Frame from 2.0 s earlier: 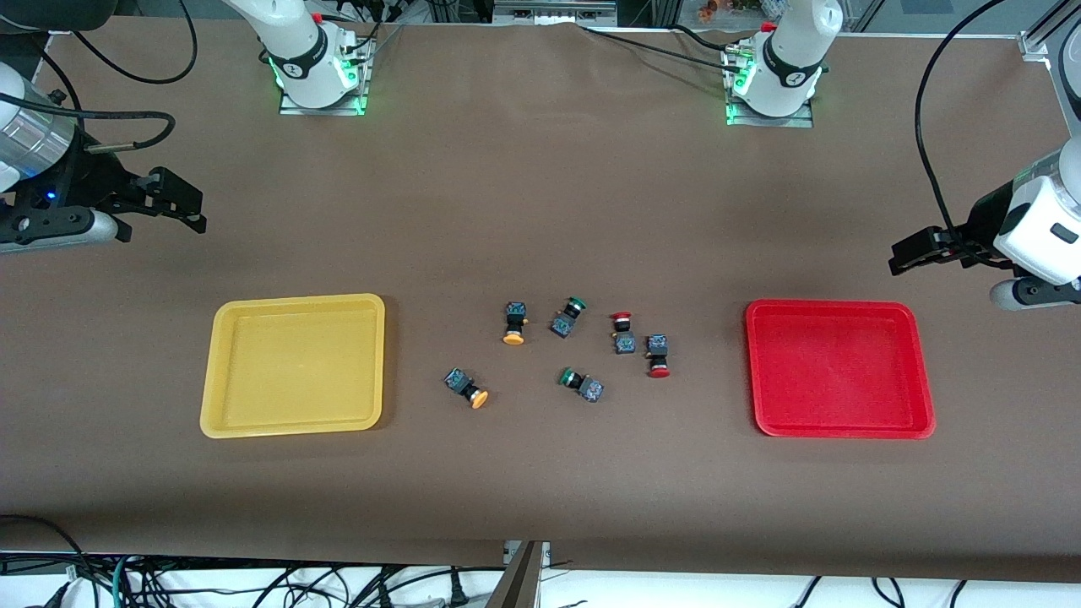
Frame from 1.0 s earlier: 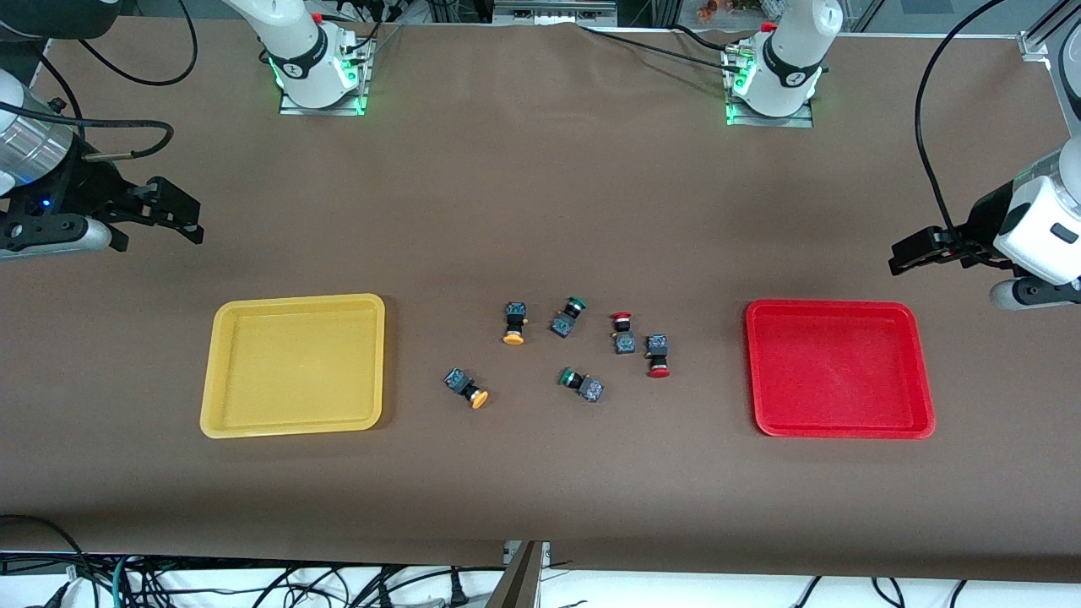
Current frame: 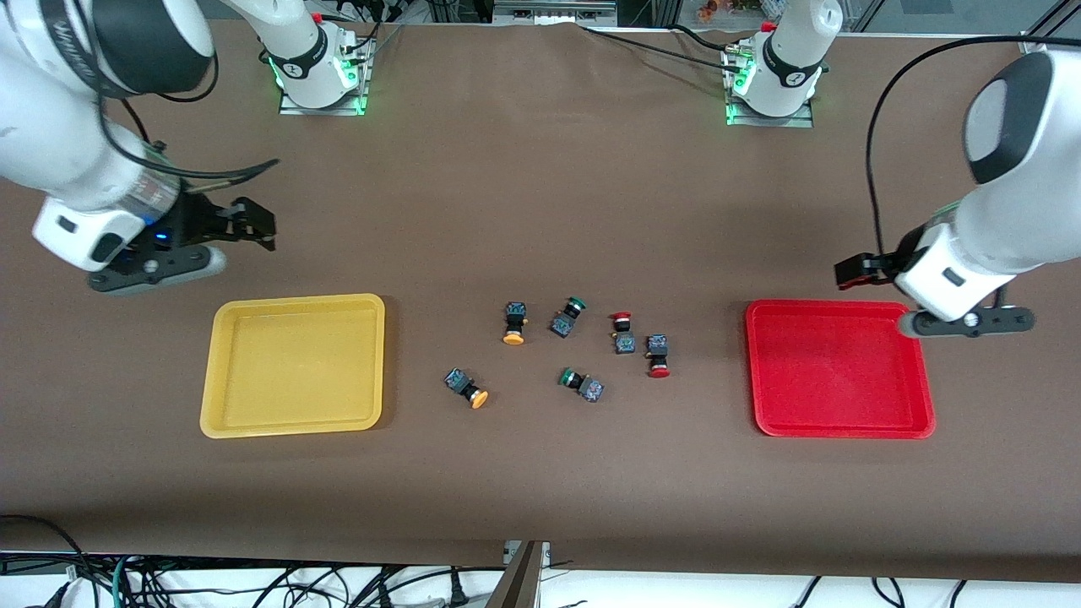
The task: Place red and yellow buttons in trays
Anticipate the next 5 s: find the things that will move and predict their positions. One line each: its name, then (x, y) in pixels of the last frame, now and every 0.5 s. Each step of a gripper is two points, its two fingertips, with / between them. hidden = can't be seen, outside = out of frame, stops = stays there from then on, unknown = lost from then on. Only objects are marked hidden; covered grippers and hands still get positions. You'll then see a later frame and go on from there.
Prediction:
yellow push button: (466, 388) (466, 388) (466, 388) (466, 388) (466, 388) (450, 396) hidden hidden hidden hidden (318, 377)
red push button: (623, 333) (623, 333) (623, 333) hidden hidden hidden hidden (740, 356) (782, 358) (836, 360) (881, 361)
robot's left gripper: (840, 283)/(904, 280) (690, 321)/(744, 316) (626, 352)/(673, 344) (611, 350)/(655, 343) (598, 345)/(641, 335) (607, 343)/(634, 337) (626, 356)/(645, 351) (705, 369)/(725, 365) (786, 371)/(807, 372) (841, 370)/(861, 372) (868, 364)/(887, 366)
robot's right gripper: (206, 261)/(269, 246) (305, 307)/(358, 289) (410, 353)/(454, 333) (447, 380)/(485, 352) (449, 392)/(484, 364) (442, 397)/(459, 384) (370, 399)/(388, 384) (305, 392)/(322, 378) (288, 388)/(323, 363) (381, 351)/(427, 339) (479, 307)/(524, 307)

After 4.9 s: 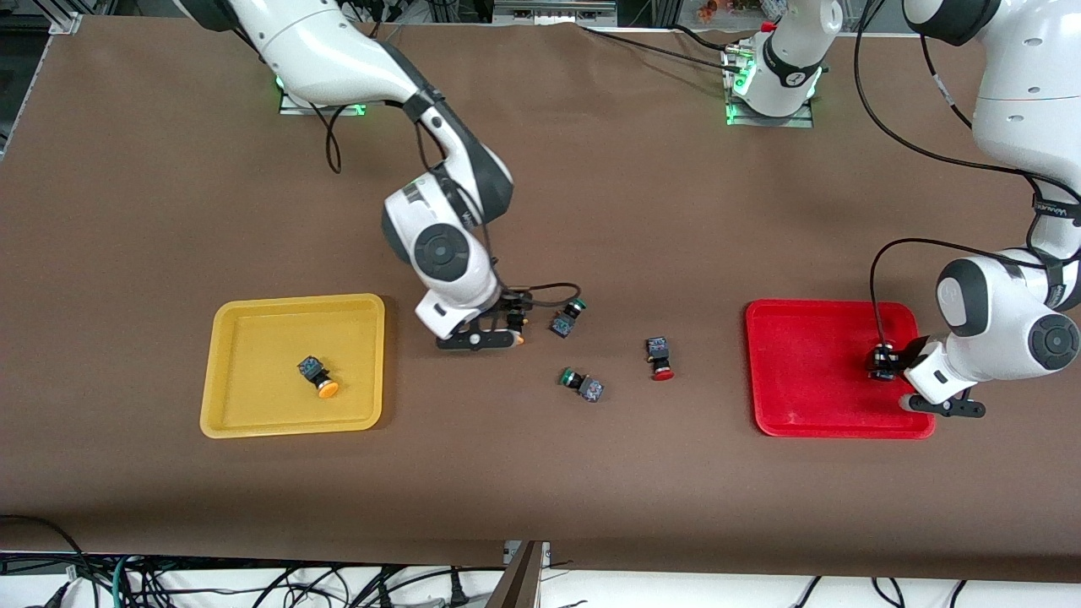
yellow push button: (513, 323) hidden hidden (483, 333) hidden (351, 334) stops
red push button: (657, 356) (657, 356) (657, 356) (657, 356) (657, 356) hidden (714, 360) (763, 358) (797, 354) stops
robot's left gripper: (867, 366)/(886, 368) (854, 370)/(890, 376) (758, 377)/(804, 383) (669, 367)/(714, 368) (641, 361)/(684, 361) (649, 365)/(668, 364) (694, 372)/(714, 371) (780, 373)/(800, 375) (778, 360)/(797, 363) (783, 359)/(808, 362) (807, 347)/(863, 356)
robot's right gripper: (470, 310)/(515, 309) (491, 308)/(535, 308) (504, 305)/(525, 305) (474, 312)/(492, 312) (375, 320)/(395, 317) (336, 321)/(357, 316) (326, 319)/(372, 311) (244, 250)/(302, 238) (184, 200)/(248, 189) (168, 209)/(234, 198) (160, 229)/(229, 217)

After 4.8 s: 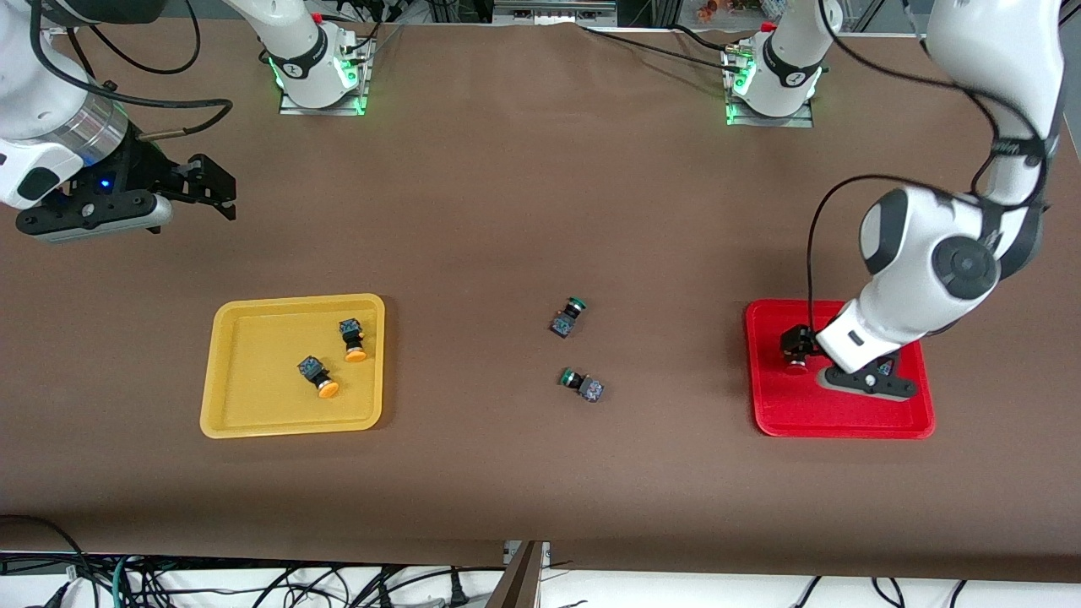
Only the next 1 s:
robot's left gripper: (788, 357)/(840, 366) (847, 288)/(907, 293) (894, 229)/(958, 230)

